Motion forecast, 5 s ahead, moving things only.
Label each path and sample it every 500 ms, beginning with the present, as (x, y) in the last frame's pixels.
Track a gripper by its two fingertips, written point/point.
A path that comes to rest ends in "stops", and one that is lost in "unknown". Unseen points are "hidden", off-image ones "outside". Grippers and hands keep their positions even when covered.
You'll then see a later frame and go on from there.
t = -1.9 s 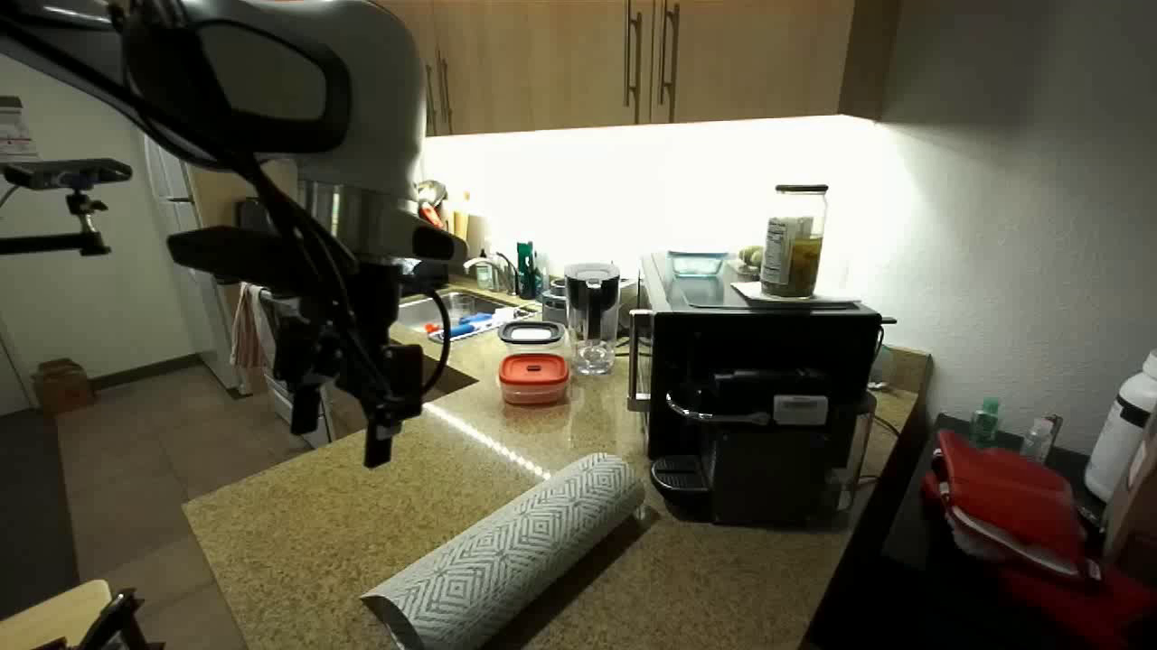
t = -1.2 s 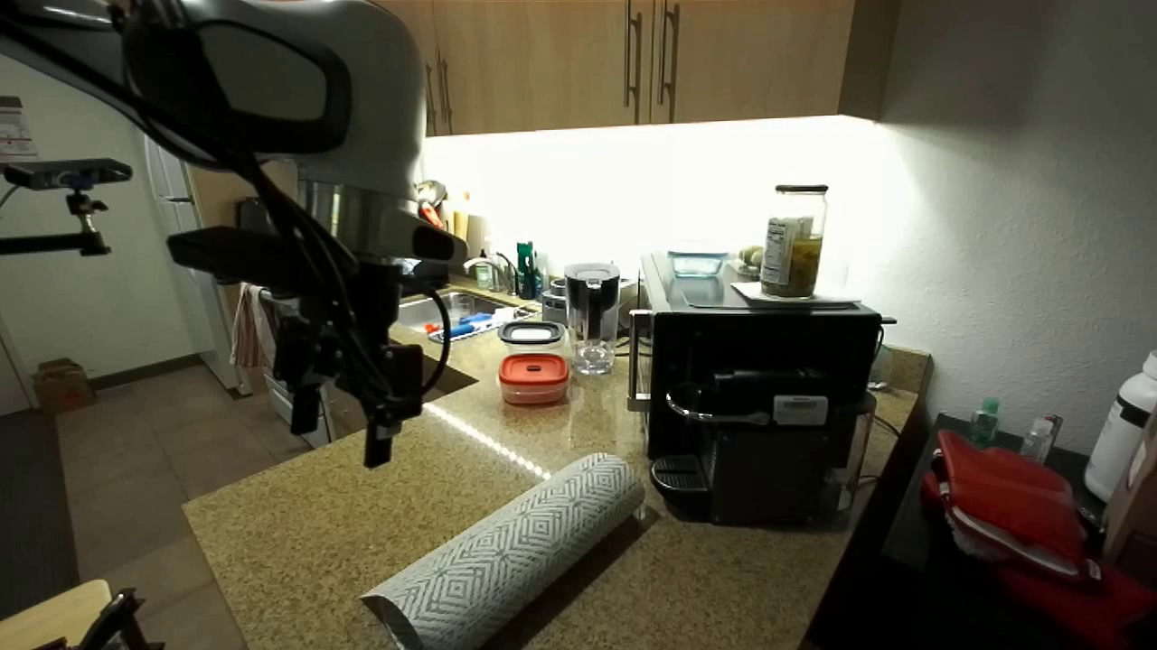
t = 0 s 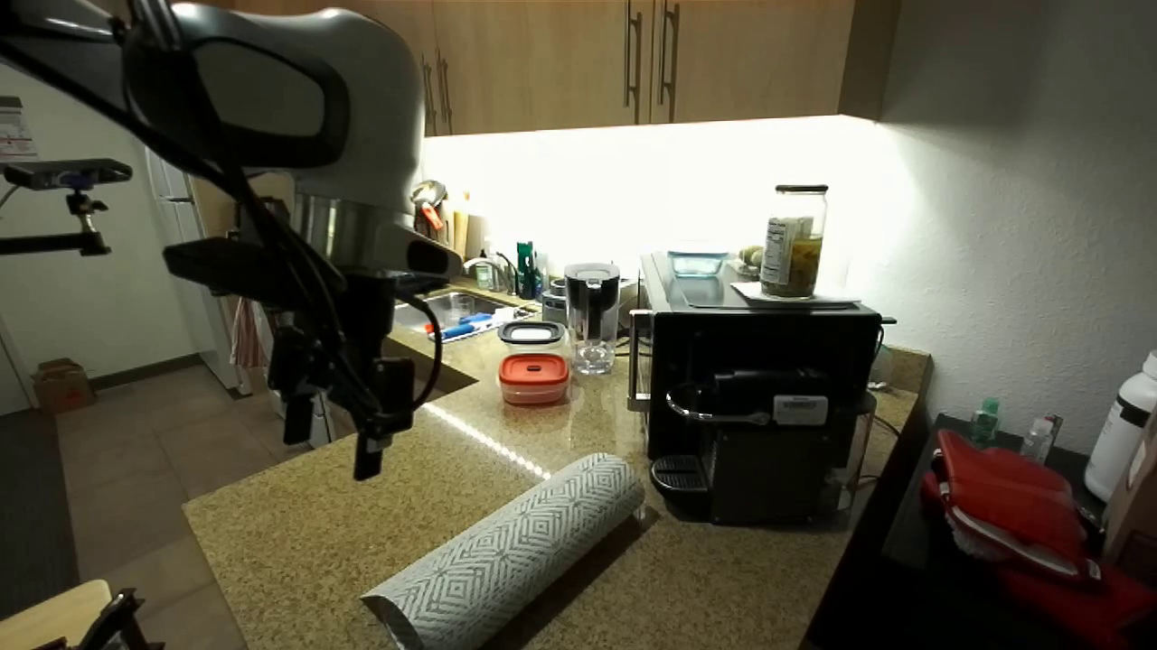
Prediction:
gripper: (364, 477)/(301, 446) (354, 502)/(298, 469) (361, 503)/(317, 471) (379, 501)/(344, 469) (385, 509)/(361, 474) (382, 525)/(369, 486) (388, 547)/(379, 505) (399, 555)/(391, 513) (402, 567)/(396, 525) (402, 586)/(400, 541) (398, 597)/(402, 547)

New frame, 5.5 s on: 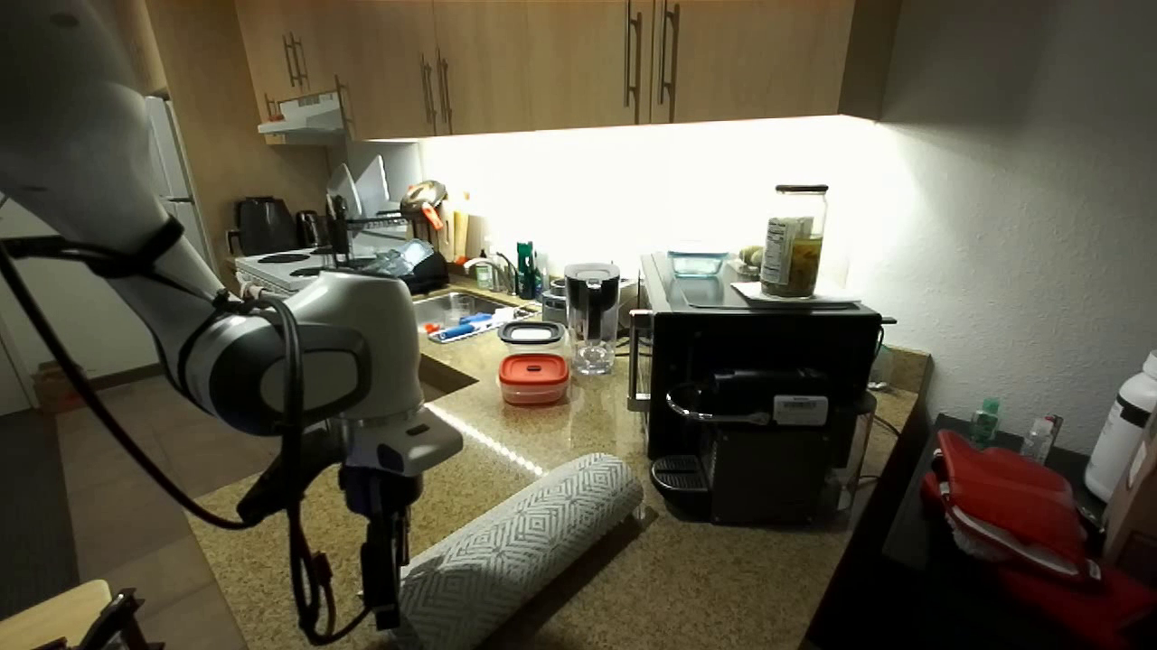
gripper: (390, 624)/(401, 568) outside/(403, 592) outside/(379, 614) outside/(362, 620) outside/(372, 629) outside/(390, 633) (434, 641)/(411, 611) (438, 620)/(413, 597) (441, 605)/(413, 598) (435, 601)/(424, 601) (428, 598)/(428, 598)

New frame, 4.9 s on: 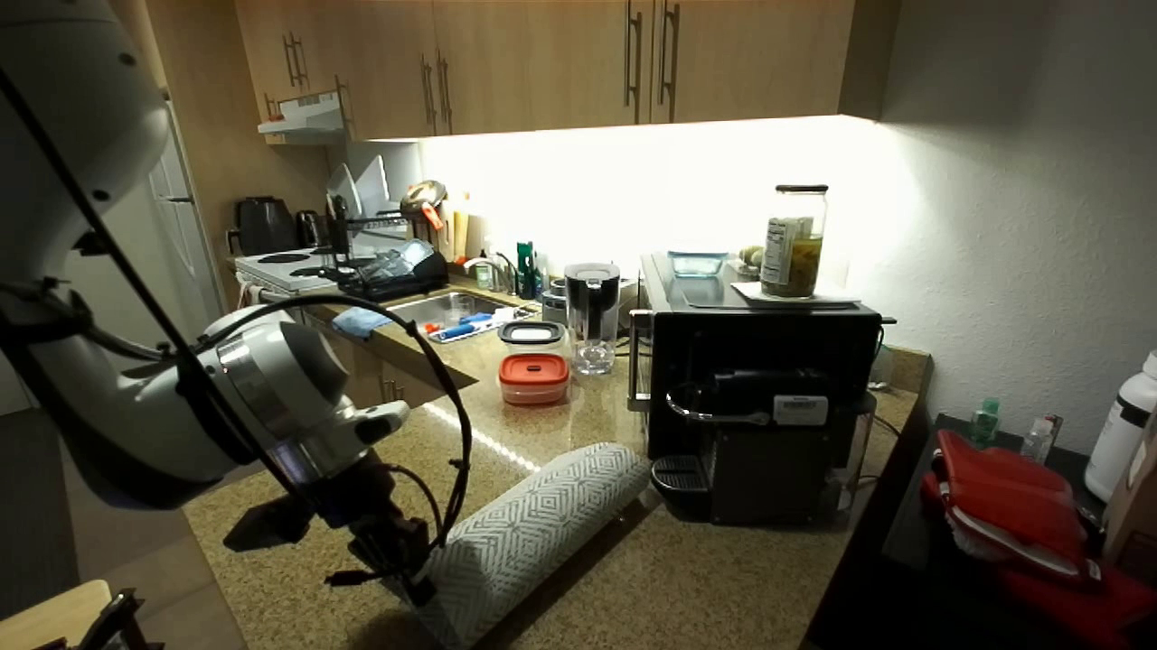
rolled gray patterned mat: (519, 542) (517, 537) (506, 516) (499, 513) stops
gripper: (429, 599)/(429, 599) (419, 581)/(419, 581) (396, 551)/(395, 551) (381, 538)/(380, 538) (379, 539)/(379, 539) (381, 538)/(381, 538) (335, 525)/(334, 525) (240, 481)/(240, 481) (210, 458)/(198, 452) stops

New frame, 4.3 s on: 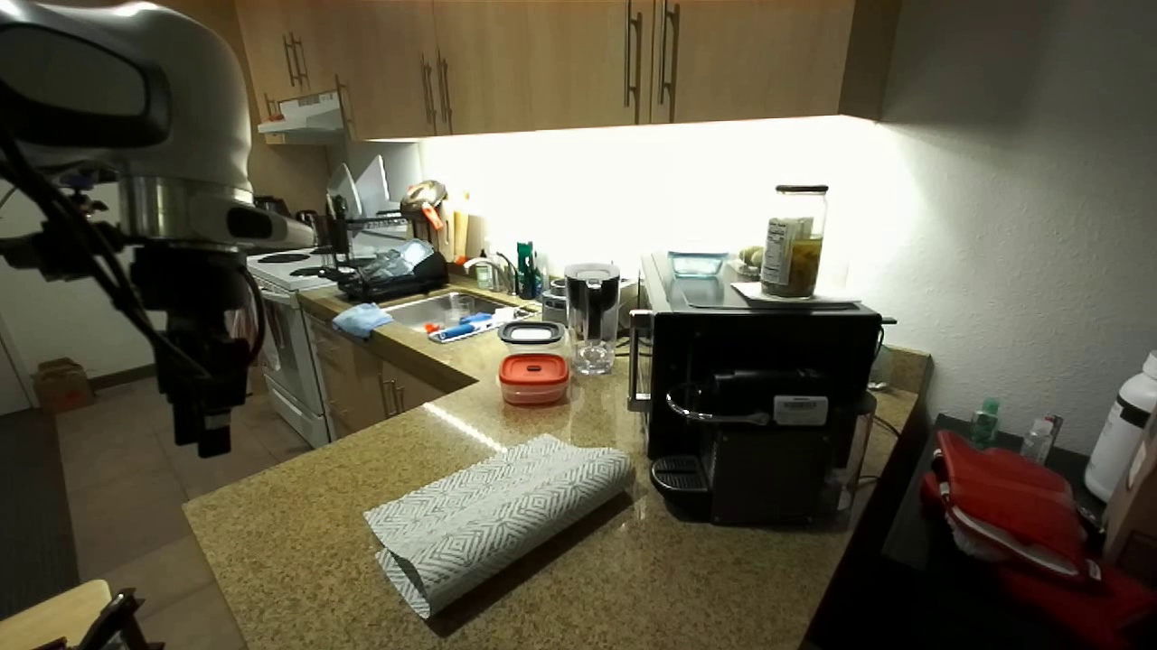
gripper: (215, 455)/(194, 445) (215, 455)/(194, 445) (228, 463)/(202, 447) (277, 489)/(272, 459) (299, 503)/(313, 468) (326, 525)/(350, 484) (331, 560)/(361, 514) (325, 572)/(355, 526) stops

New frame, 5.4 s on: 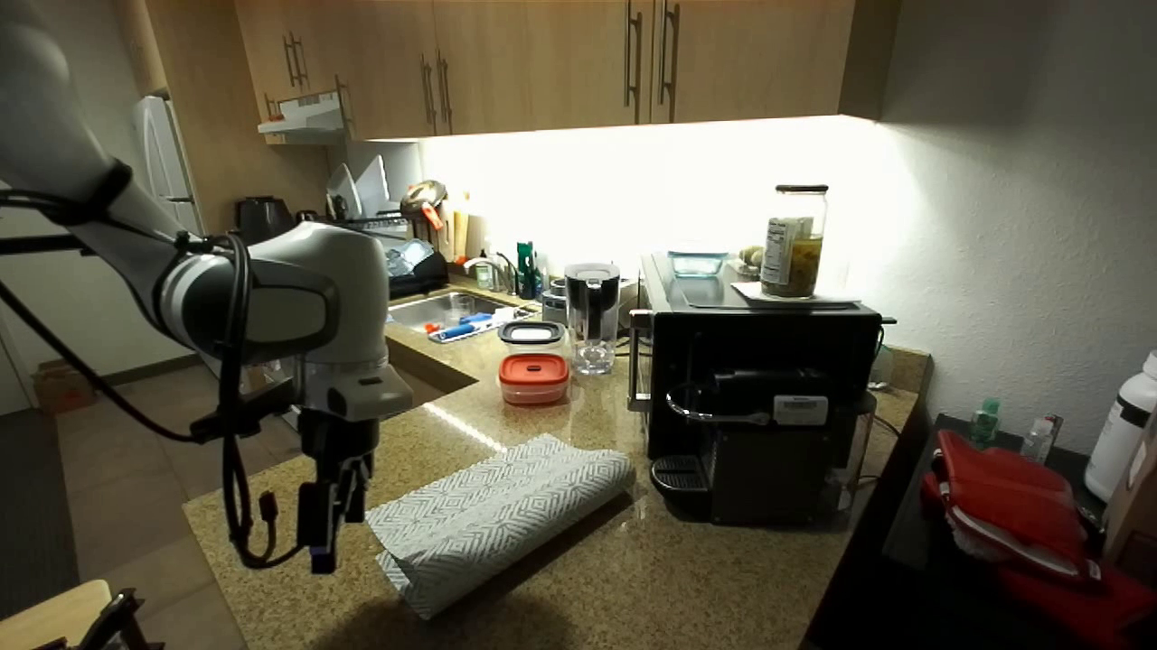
gripper: (325, 571)/(355, 525) (326, 566)/(354, 521) (359, 550)/(382, 506) (374, 555)/(398, 509) (386, 569)/(413, 519) (396, 573)/(425, 520) (394, 590)/(427, 534) (390, 604)/(420, 544) (390, 587)/(416, 528) (426, 568)/(444, 514) (396, 611)/(420, 554)

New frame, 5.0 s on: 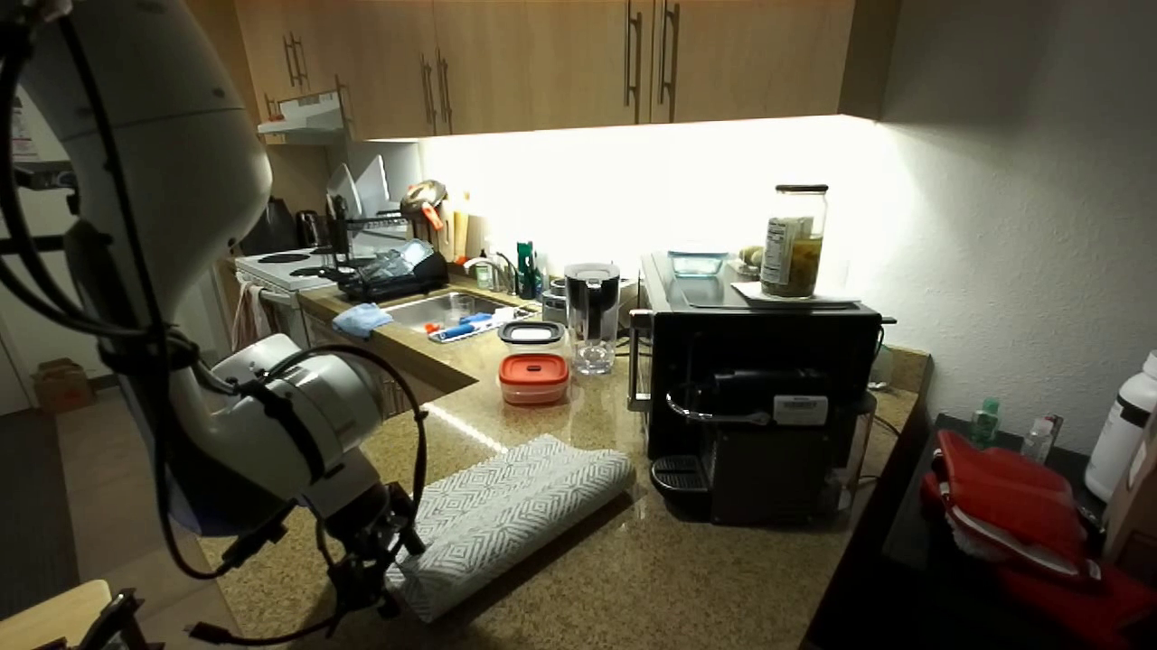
rolled gray patterned mat: (497, 522) (497, 522) (497, 522) (501, 519) (509, 513) (513, 508) (513, 506) (479, 510) (454, 510) (438, 516) (429, 533)
gripper: (396, 611)/(420, 554) (386, 600)/(408, 544) (396, 575)/(414, 522) (419, 582)/(434, 529) (438, 568)/(450, 519) (438, 553)/(443, 527) (442, 545)/(442, 543) (391, 554)/(391, 553) (340, 551)/(340, 551) (337, 554)/(337, 553) (320, 577)/(320, 576)

